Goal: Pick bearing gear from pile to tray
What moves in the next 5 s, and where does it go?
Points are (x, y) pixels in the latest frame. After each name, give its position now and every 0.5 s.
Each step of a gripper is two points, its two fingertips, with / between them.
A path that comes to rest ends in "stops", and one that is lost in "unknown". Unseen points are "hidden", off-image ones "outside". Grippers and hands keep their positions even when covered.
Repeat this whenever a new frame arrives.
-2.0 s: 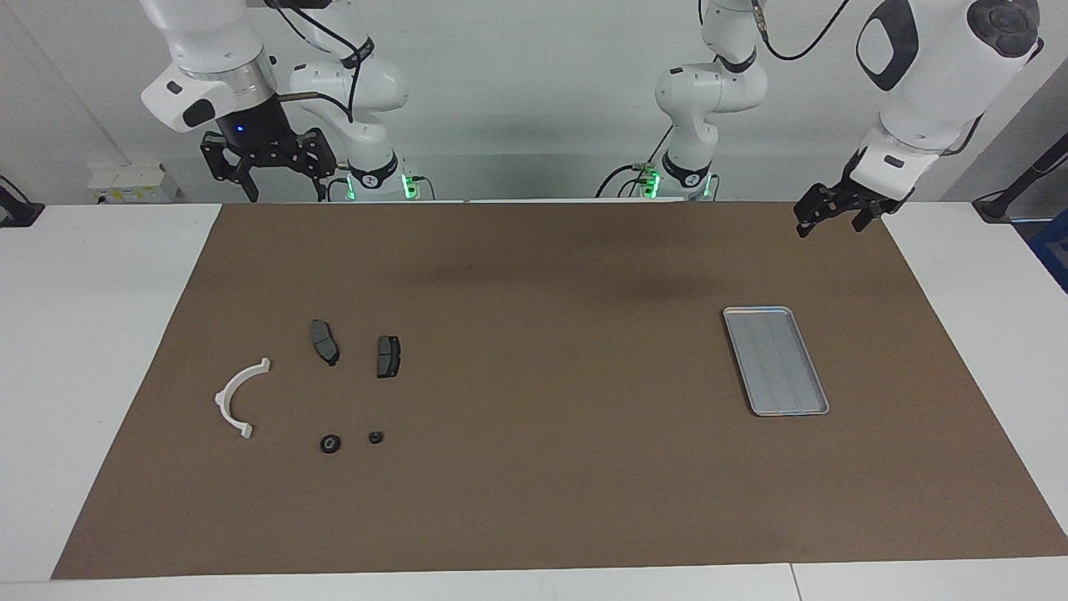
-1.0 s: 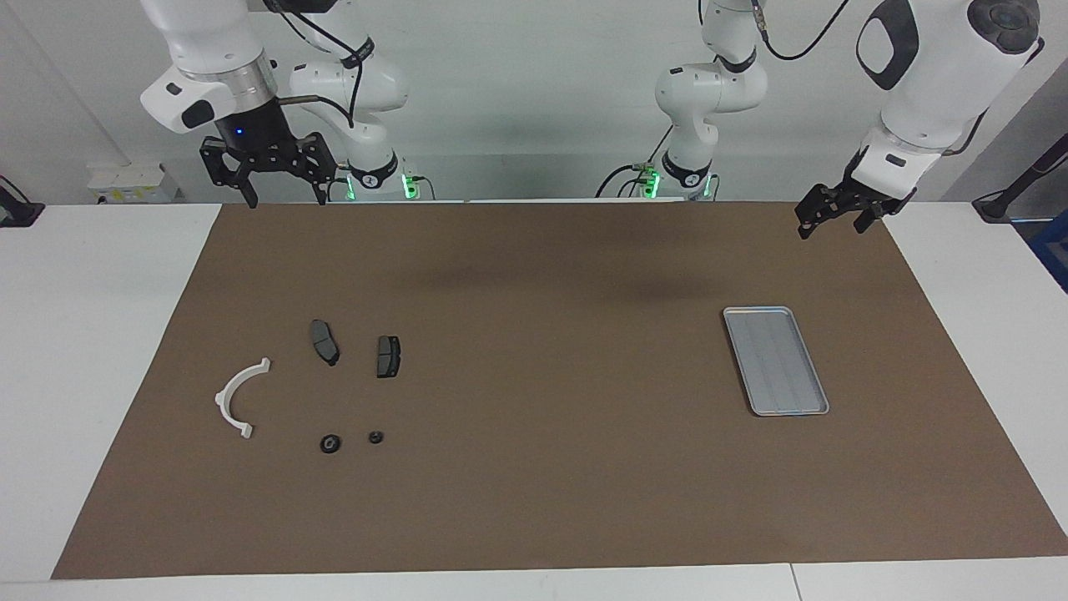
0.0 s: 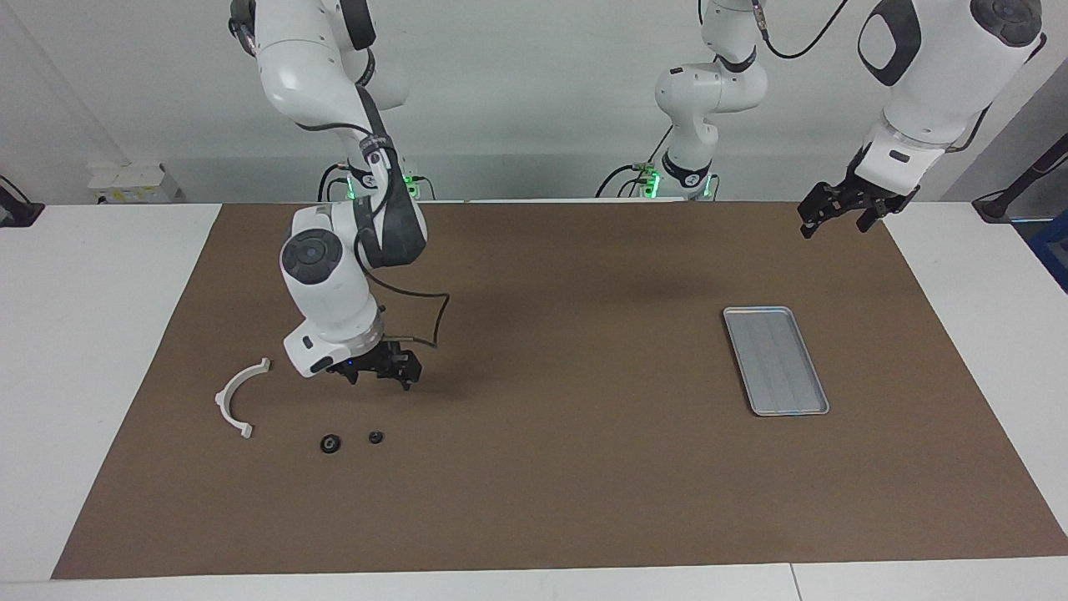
small black bearing gear: (376, 437) (376, 437) (376, 437) (376, 437) (376, 437) (380, 391) (489, 331) (581, 325) (589, 345) stops
robot's left gripper: (809, 233)/(861, 227) (809, 235)/(861, 229) (797, 244)/(848, 237) (798, 244)/(849, 237) (798, 246)/(850, 239) (799, 248)/(850, 241) (805, 252)/(855, 245) (813, 259)/(863, 250) (804, 260)/(854, 253) (802, 261)/(851, 253) (758, 262)/(807, 253)
robot's right gripper: (356, 381)/(405, 387) (358, 423)/(404, 434) (356, 431)/(399, 444) (365, 445)/(382, 451) (367, 446)/(377, 449) (363, 397)/(372, 400) (499, 320)/(507, 325) (584, 325)/(590, 331) (582, 346)/(588, 352) (575, 344)/(588, 355) (500, 334)/(535, 366)

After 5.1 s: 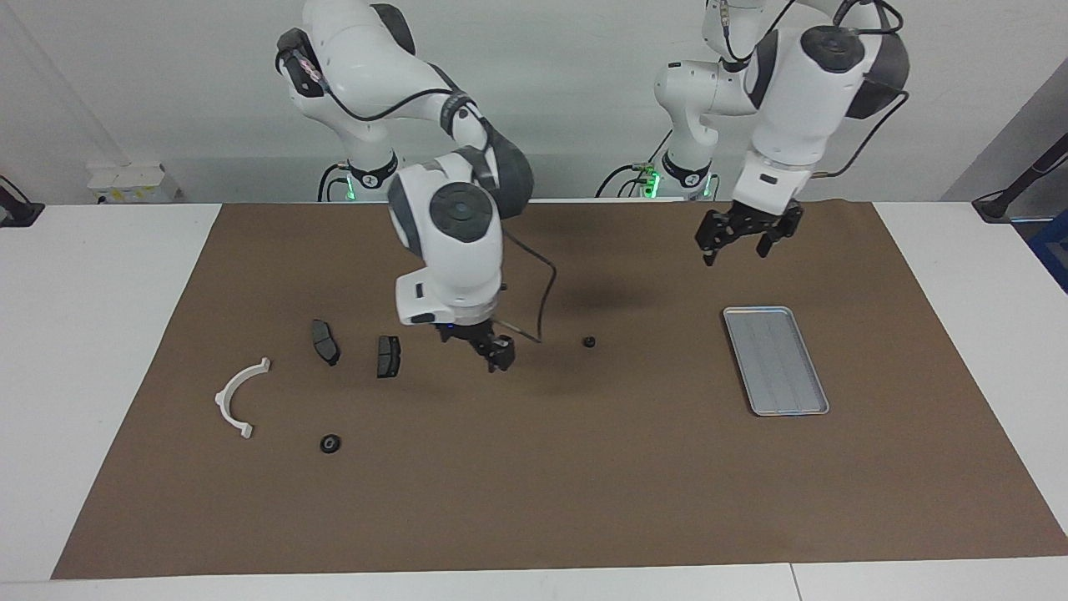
small black bearing gear: (589, 342) (589, 342) (589, 342) (589, 342) (589, 342) (589, 342) (589, 342) (599, 347) (716, 334) (808, 322) (779, 329)
large black bearing gear: (330, 444) (330, 444) (330, 444) (330, 444) (330, 444) (330, 444) (323, 418) (344, 356) (441, 313) (540, 315) (574, 349)
robot's left gripper: (714, 263)/(763, 254) (588, 317)/(634, 307) (572, 354)/(615, 342) (573, 348)/(614, 336) (572, 350)/(612, 339) (572, 351)/(609, 342) (570, 349)/(602, 341) (583, 349)/(593, 346) (724, 338)/(736, 336) (817, 325)/(828, 324) (779, 329)/(790, 328)
robot's right gripper: (452, 340)/(494, 368) (309, 399)/(359, 411) (298, 419)/(345, 432) (305, 439)/(350, 451) (312, 445)/(348, 455) (320, 449)/(337, 454) (315, 432)/(332, 436) (327, 352)/(347, 356) (419, 301)/(435, 311) (541, 305)/(555, 316) (566, 349)/(579, 359)

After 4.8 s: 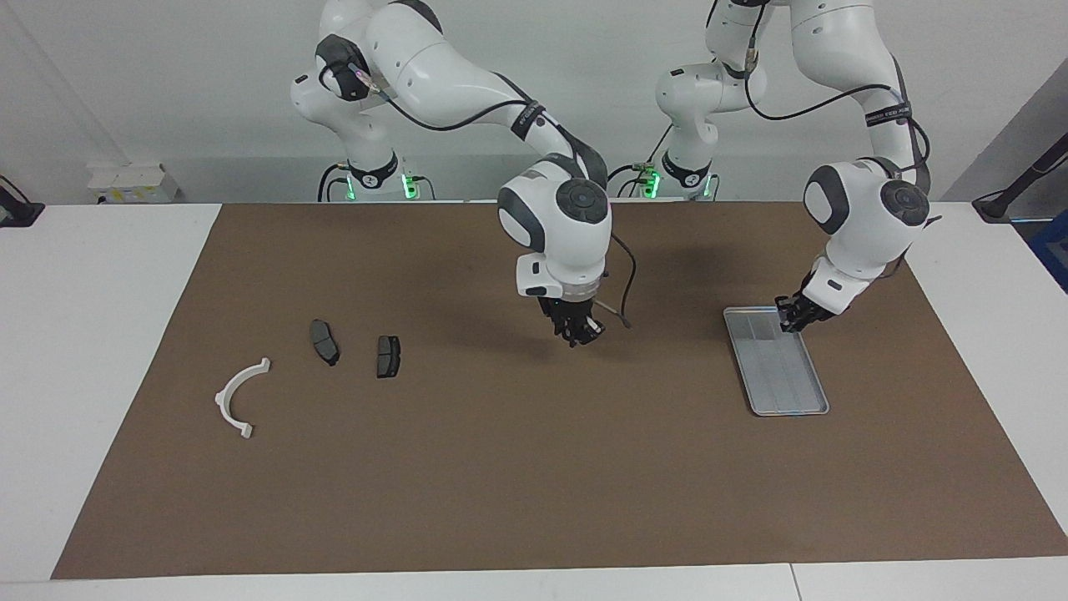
small black bearing gear: (786, 327) (769, 331) stops
large black bearing gear: (571, 339) (577, 362) stops
robot's left gripper: (787, 329)/(798, 329) (768, 333)/(779, 332) (764, 333)/(774, 332) (761, 333)/(772, 332) (758, 335)/(769, 334) (750, 323)/(786, 319) (637, 319)/(674, 310) (590, 338)/(626, 330) (573, 356)/(608, 348) (567, 358)/(601, 350) (564, 361)/(598, 353)
robot's right gripper: (559, 334)/(572, 344) (568, 360)/(581, 370) (565, 363)/(579, 373) (530, 364)/(565, 391) (426, 385)/(469, 408) (368, 392)/(416, 406) (307, 382)/(361, 386) (258, 319)/(317, 317) (245, 225)/(306, 224) (246, 201)/(307, 201) (248, 201)/(308, 201)

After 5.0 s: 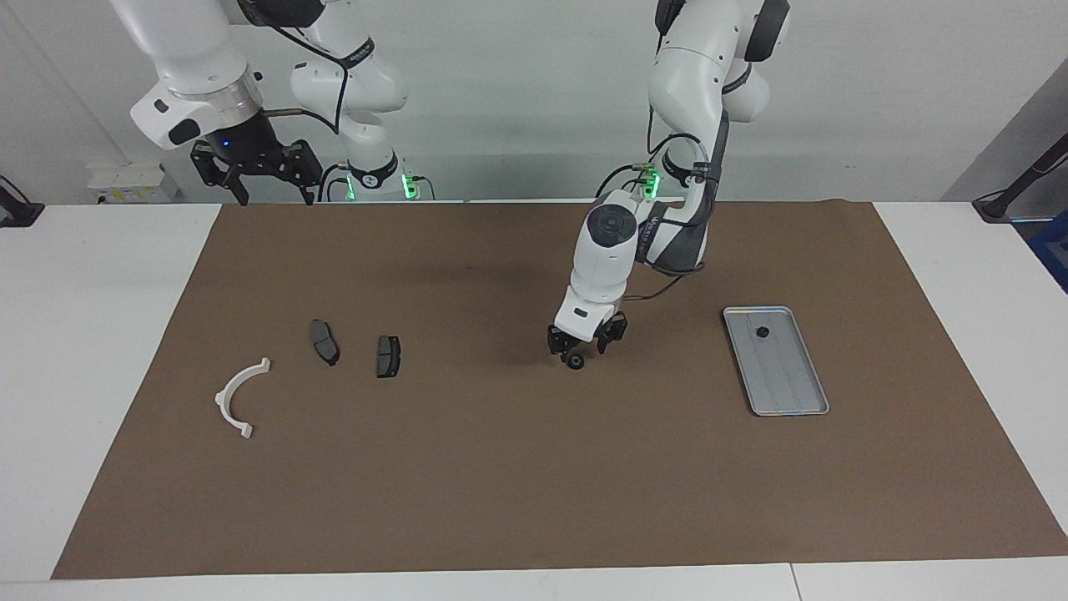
large black bearing gear: (576, 361) (576, 361) (578, 361) (626, 370) (786, 337) (799, 352) (787, 357) (778, 364) stops
robot's left gripper: (564, 361)/(598, 353) (563, 366)/(597, 358) (572, 367)/(587, 364) (616, 376)/(632, 371) (783, 337)/(801, 334) (797, 354)/(814, 353) (784, 360)/(801, 359) (776, 367)/(792, 366) (769, 369)/(785, 368) (767, 370)/(783, 369) (770, 354)/(816, 351)

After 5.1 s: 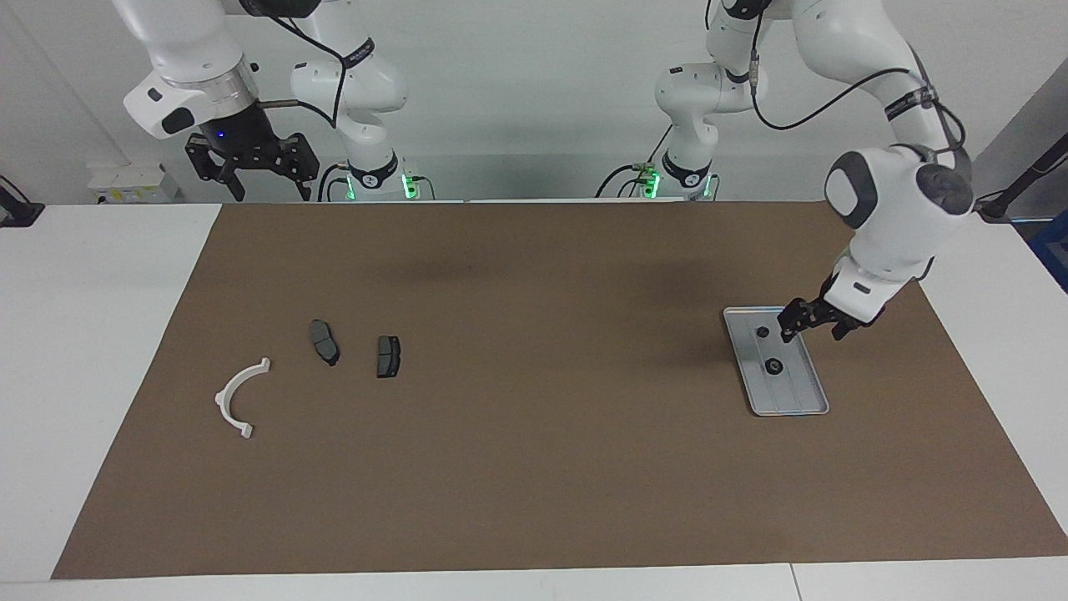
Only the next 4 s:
robot's left gripper: (788, 339)/(836, 336) (832, 244)/(887, 242) (816, 216)/(870, 215) (806, 221)/(860, 220) (806, 224)/(859, 223) (789, 239)/(841, 239) (782, 234)/(833, 234) stops

